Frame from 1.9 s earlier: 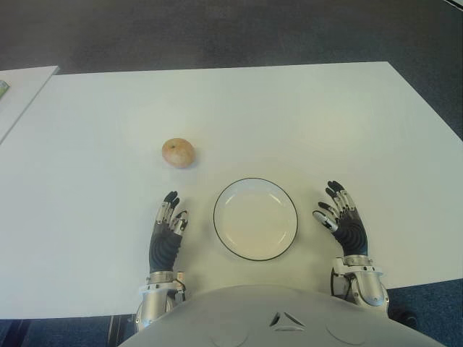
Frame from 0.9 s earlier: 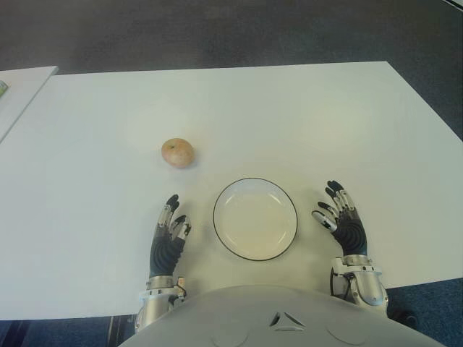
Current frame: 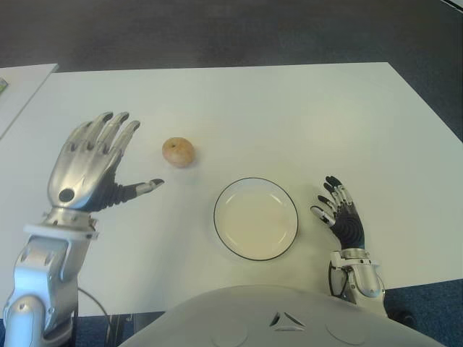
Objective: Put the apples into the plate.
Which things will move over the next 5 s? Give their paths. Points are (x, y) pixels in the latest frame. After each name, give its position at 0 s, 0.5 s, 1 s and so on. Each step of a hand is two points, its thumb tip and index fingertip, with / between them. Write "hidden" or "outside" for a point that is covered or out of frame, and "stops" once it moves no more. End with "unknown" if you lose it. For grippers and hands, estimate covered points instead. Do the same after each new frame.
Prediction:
yellow-red apple: (179, 153) (179, 153) (179, 153) (178, 149) (178, 146) (188, 153) (205, 154) stops
left robot hand: (163, 181)/(139, 122) (169, 164)/(158, 116) (176, 163)/(175, 124) (176, 164)/(176, 129) (175, 166)/(172, 133) (178, 169)/(174, 137) (179, 168)/(174, 135) (184, 167)/(178, 135) (186, 166)/(181, 138) (188, 166)/(185, 141) (190, 166)/(189, 143)
right robot hand: (311, 207)/(331, 176) (312, 206)/(331, 175) (312, 206)/(331, 175) (313, 209)/(334, 178) (314, 212)/(335, 180) (315, 213)/(336, 181) stops

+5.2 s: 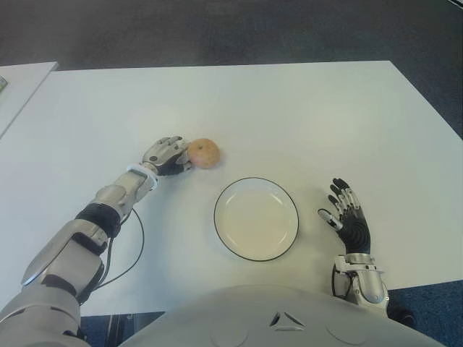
left robot hand: (191, 166)/(190, 144) (192, 166)/(190, 144) (192, 165)/(190, 144) (184, 159)/(183, 137) (150, 139)/(144, 115) (150, 142)/(143, 118) (159, 142)/(152, 117) (180, 143)/(174, 117) (187, 140)/(182, 114) (203, 143)/(199, 115) (209, 148)/(207, 121)
right robot hand: (318, 210)/(337, 179) (318, 209)/(337, 178) (318, 208)/(338, 178) (318, 208)/(338, 178) (319, 208)/(339, 178) (319, 207)/(338, 176) (319, 205)/(338, 175) (318, 203)/(337, 173) stops

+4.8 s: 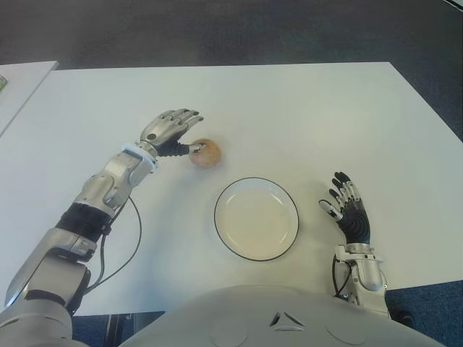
left robot hand: (205, 145)/(203, 119) (214, 152)/(213, 126) (216, 154)/(214, 129) (217, 157)/(216, 132) (219, 159)/(216, 133) (221, 160)/(217, 132) (225, 159)/(220, 129) (226, 162)/(221, 129) (224, 161)/(217, 133) stops
right robot hand: (320, 201)/(339, 172) (319, 200)/(339, 172) (318, 200)/(338, 172) (317, 200)/(338, 172) (317, 201)/(337, 172) (317, 204)/(338, 175) (318, 208)/(338, 178) (320, 210)/(339, 180) stops

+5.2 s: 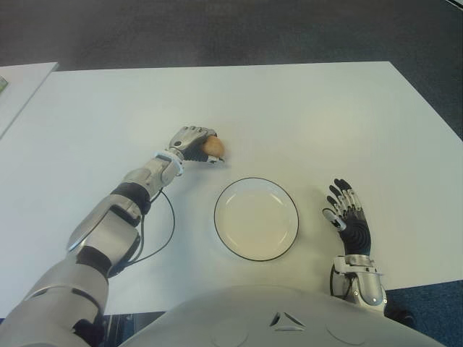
yellow-red apple: (208, 148) (222, 153) (235, 157) (249, 168) (269, 206) (263, 224) (260, 222) (258, 221) (250, 231) stops
left robot hand: (224, 161)/(216, 134) (235, 170)/(232, 137) (246, 179)/(247, 140) (258, 194)/(263, 150) (272, 234)/(286, 188) (266, 251)/(281, 207) (264, 250)/(278, 206) (267, 247)/(276, 203) (271, 250)/(282, 202) (270, 224)/(281, 173) (267, 192)/(274, 139)
right robot hand: (323, 210)/(339, 179) (323, 205)/(340, 176) (322, 201)/(341, 172) (321, 197)/(342, 169) stops

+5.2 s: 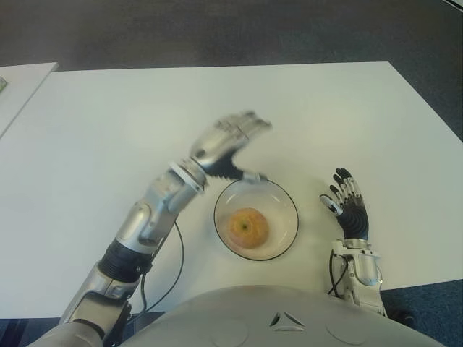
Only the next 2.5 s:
left robot hand: (265, 179)/(271, 126) (216, 116)/(199, 108) (194, 158)/(187, 146) (181, 187)/(179, 173) (183, 194)/(179, 177) (184, 194)/(181, 176)
right robot hand: (320, 196)/(341, 168) (319, 194)/(340, 167) (317, 194)/(338, 167) (316, 194)/(337, 166) (314, 196)/(333, 167) (312, 197)/(330, 167)

